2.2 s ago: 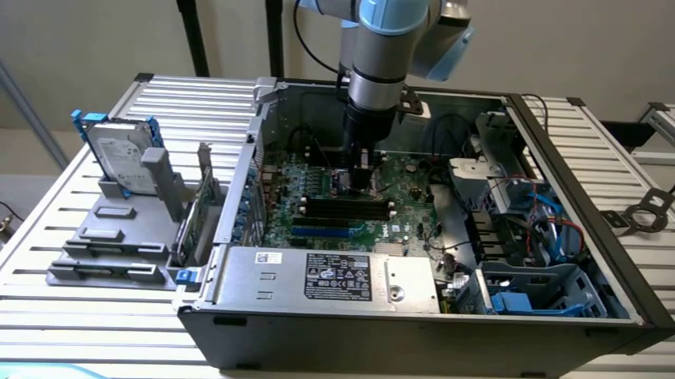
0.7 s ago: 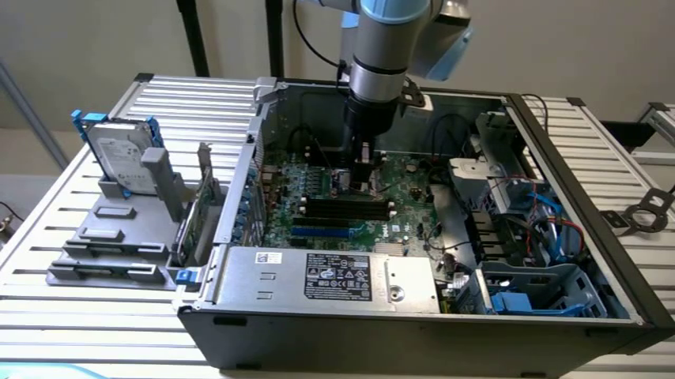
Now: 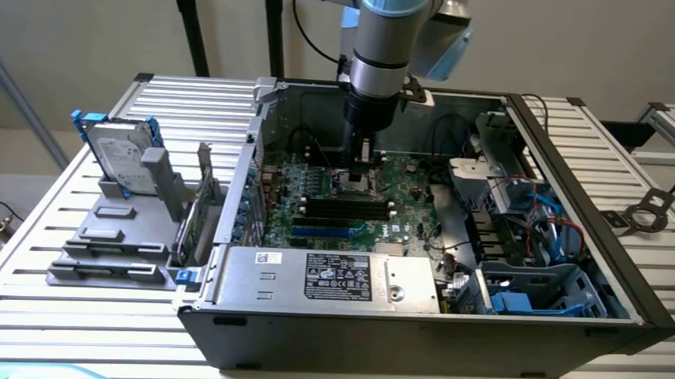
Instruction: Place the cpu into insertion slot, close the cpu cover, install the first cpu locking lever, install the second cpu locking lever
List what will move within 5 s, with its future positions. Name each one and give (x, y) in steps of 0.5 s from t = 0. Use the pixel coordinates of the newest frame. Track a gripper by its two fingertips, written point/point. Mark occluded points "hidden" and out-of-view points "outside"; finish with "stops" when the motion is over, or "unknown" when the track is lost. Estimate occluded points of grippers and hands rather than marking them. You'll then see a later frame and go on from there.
gripper: (355, 184)/(355, 176) (353, 180)/(353, 179) (347, 178)/(347, 178) (340, 175)/(340, 175) (333, 171)/(333, 171) (331, 171)/(331, 171) (331, 171)/(331, 171) (331, 171)/(331, 171) (335, 170)/(335, 170) (348, 167)/(348, 167) (362, 159)/(362, 159)

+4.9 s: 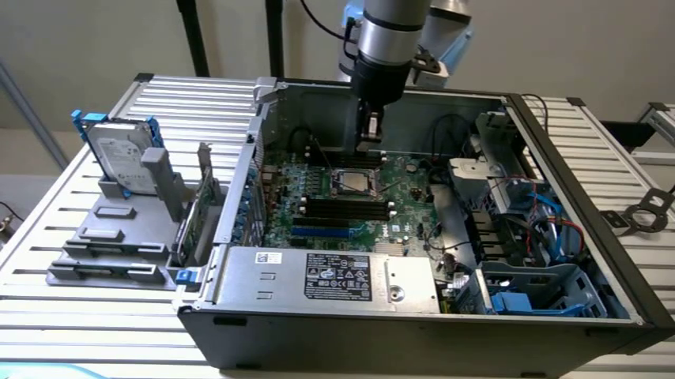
gripper: (359, 161)/(359, 161) (374, 153)/(374, 153) (388, 151)/(388, 151) (401, 152)/(401, 151) (409, 153)/(409, 153) (412, 156)/(412, 156) (415, 159)/(415, 159) (416, 162)/(416, 162) (416, 165)/(416, 165) (415, 168)/(415, 168) (414, 171)/(414, 171)

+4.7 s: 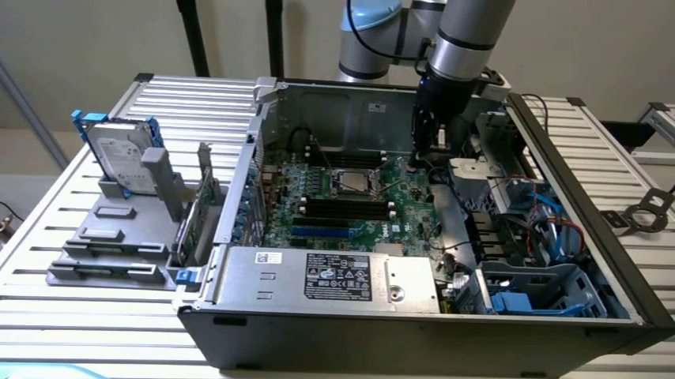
metal cpu cover: (390, 184) (389, 182) (387, 180) (385, 177) (383, 175) (379, 173) (375, 172) (369, 172) (357, 180) stops
gripper: (415, 169)/(414, 169) (413, 172)/(413, 172) (409, 172)/(409, 172) (404, 170)/(404, 170) (401, 170)/(401, 169) (395, 169)/(395, 169) (387, 169)/(387, 168) (379, 168)/(379, 168) (371, 168)/(371, 168) (361, 168)/(361, 168) (349, 169)/(349, 168)

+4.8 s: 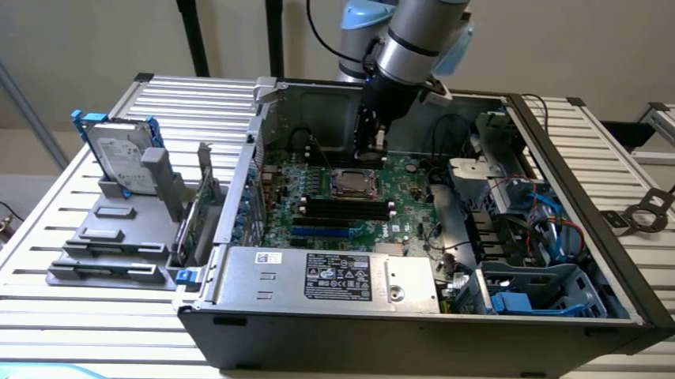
gripper: (354, 168)/(354, 168) (341, 169)/(341, 168) (328, 168)/(328, 168) (315, 167)/(315, 167) (309, 165)/(309, 164) (306, 164)/(306, 164) stops

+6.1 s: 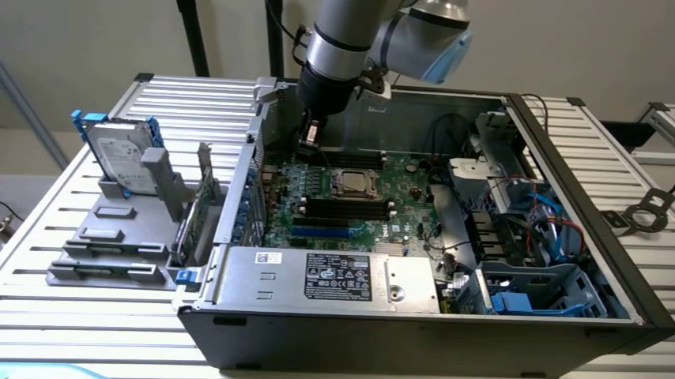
gripper: (302, 161)/(303, 161) (303, 155)/(303, 155) (303, 154)/(304, 154) (304, 154)/(305, 154) (305, 155)/(306, 154) (307, 153)/(307, 153) stops

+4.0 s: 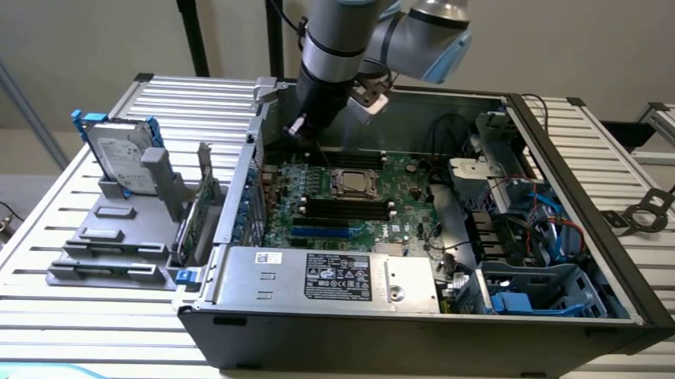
metal cpu locking lever: (323, 154) (323, 154) (323, 153) (324, 153) (325, 153) (329, 152) (335, 153) (343, 156) stops
gripper: (309, 151)/(310, 151) (308, 151)/(308, 151) (309, 148)/(310, 148) (311, 147)/(311, 147) (313, 146)/(313, 146) (316, 145)/(316, 145) (327, 145)/(327, 145) (340, 145)/(340, 145) (344, 148)/(344, 148) (342, 151)/(343, 151) (341, 155)/(341, 154)

